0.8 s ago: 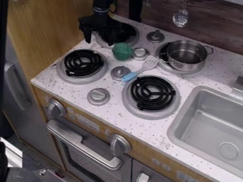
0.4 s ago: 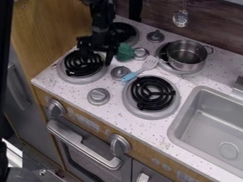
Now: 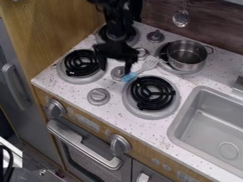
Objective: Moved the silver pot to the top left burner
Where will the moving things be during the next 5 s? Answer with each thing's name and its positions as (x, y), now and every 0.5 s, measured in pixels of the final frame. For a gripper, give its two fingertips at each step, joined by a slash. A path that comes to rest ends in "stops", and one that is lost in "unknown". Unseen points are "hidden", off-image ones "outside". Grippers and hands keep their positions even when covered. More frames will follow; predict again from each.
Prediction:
silver pot: (186, 55) (186, 55) (186, 55) (186, 55) (189, 54) (206, 63) (211, 66) (216, 67) (221, 67) (222, 66) (224, 66)
black robot gripper: (103, 70)/(126, 75) (130, 66)/(152, 71) (156, 62)/(178, 68) (174, 64)/(193, 72) (183, 71)/(200, 82) (185, 68)/(203, 79) (189, 62)/(205, 73) (188, 64)/(208, 70) (187, 65)/(211, 66) (188, 68)/(211, 73) (191, 69)/(213, 77)

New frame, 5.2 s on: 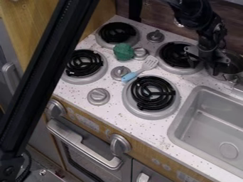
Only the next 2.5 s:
silver pot: (226, 66) (226, 66) (226, 66) (224, 68) (215, 77) (184, 57)
black robot gripper: (193, 68)/(215, 76) (197, 62)/(220, 70) (199, 68)/(218, 73) (199, 69)/(214, 71) (190, 73)/(198, 74) (162, 58)/(169, 54)

